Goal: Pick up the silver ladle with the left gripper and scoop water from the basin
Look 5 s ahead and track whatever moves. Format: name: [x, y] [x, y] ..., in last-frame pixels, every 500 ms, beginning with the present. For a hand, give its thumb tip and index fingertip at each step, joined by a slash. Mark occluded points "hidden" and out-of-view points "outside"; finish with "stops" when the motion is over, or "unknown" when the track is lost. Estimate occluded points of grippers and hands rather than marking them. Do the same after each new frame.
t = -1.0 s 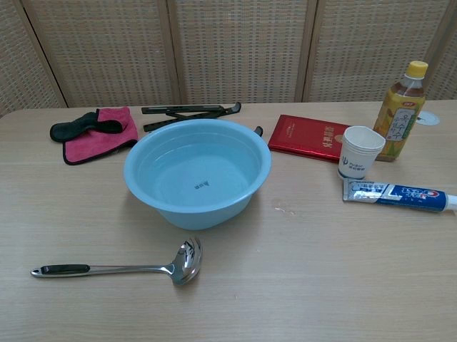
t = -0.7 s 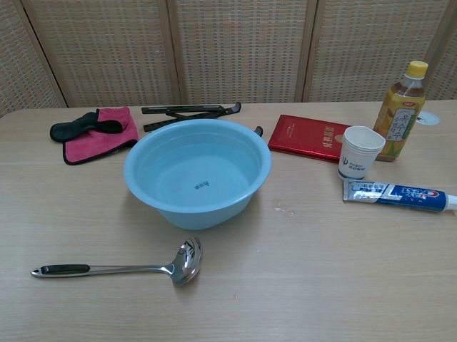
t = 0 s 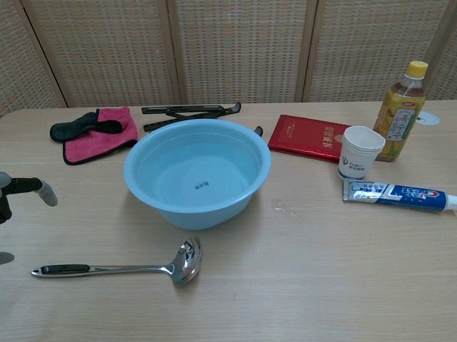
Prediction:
silver ladle: [127, 268] [127, 268] [127, 268] [127, 268] [127, 266] [129, 266] [123, 287] [120, 269] [134, 225] [154, 152] [170, 142]
left robot hand: [13, 256]/[54, 204] [55, 265]/[75, 245] [74, 277]/[92, 259] [83, 278]/[99, 262] [86, 275]/[99, 262] [91, 271]/[101, 259] [86, 265]/[95, 259] [77, 242]/[87, 234] [92, 197]/[102, 190] [109, 131]/[117, 127] [131, 122]/[137, 118]

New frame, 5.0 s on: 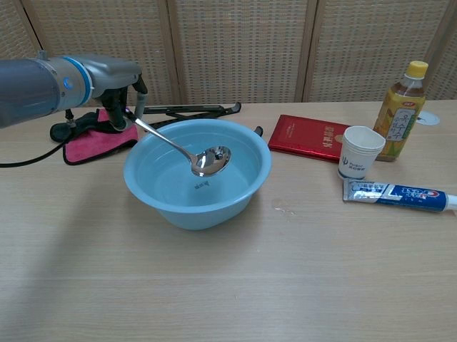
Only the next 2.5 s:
silver ladle: [170, 142] [183, 158] [189, 165] [194, 159] [189, 135] [177, 110]
left robot hand: [131, 122]/[137, 118] [151, 135]/[157, 132] [160, 145]/[165, 141] [164, 138]/[169, 133] [155, 110]/[161, 106] [140, 81]/[146, 78]

